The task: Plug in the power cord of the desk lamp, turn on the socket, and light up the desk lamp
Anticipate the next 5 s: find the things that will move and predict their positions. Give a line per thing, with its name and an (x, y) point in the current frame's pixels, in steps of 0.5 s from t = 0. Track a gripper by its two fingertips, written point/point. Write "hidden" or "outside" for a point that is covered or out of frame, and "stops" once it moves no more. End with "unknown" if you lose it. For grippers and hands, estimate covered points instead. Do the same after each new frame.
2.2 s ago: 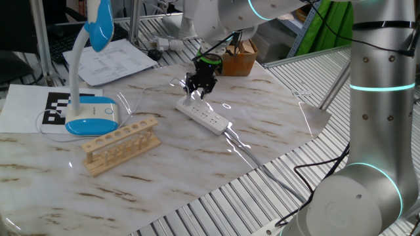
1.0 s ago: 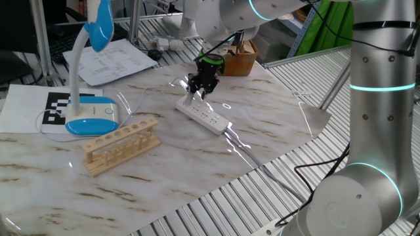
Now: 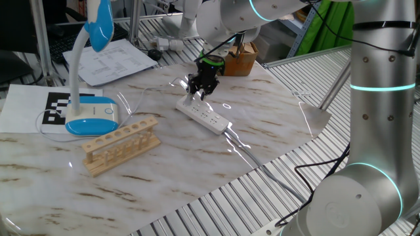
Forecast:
gripper: (192, 98)/(201, 99) (192, 99)/(201, 99) (192, 99)/(201, 99) (190, 99)/(203, 99) (190, 97)/(204, 96) (195, 91)/(209, 90) (199, 90)/(210, 90) (200, 91)/(209, 89) (202, 92)/(209, 89) (203, 93)/(206, 91) (203, 97)/(204, 96)

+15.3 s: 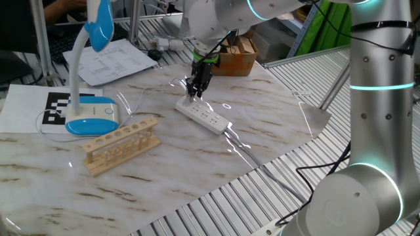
gripper: (192, 100)/(198, 97) (191, 101)/(198, 97) (192, 99)/(199, 96) (195, 95)/(201, 92) (198, 91)/(202, 89) (199, 89)/(202, 89) (199, 88)/(199, 88) (199, 87)/(199, 87) (199, 86)/(199, 86) (200, 87)/(200, 87) (195, 90)/(195, 90)

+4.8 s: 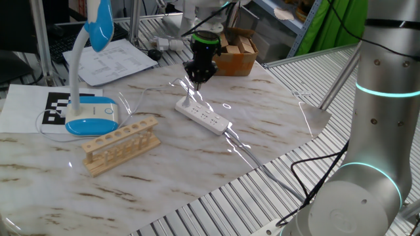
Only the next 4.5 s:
gripper: (195, 90)/(195, 90) (178, 92)/(178, 92) (170, 95)/(170, 95) (171, 95)/(171, 95) (168, 95)/(168, 95) (154, 96)/(154, 96) (148, 95)/(148, 95) (149, 95)/(149, 95) (146, 96)/(146, 96) (136, 102)/(136, 102)

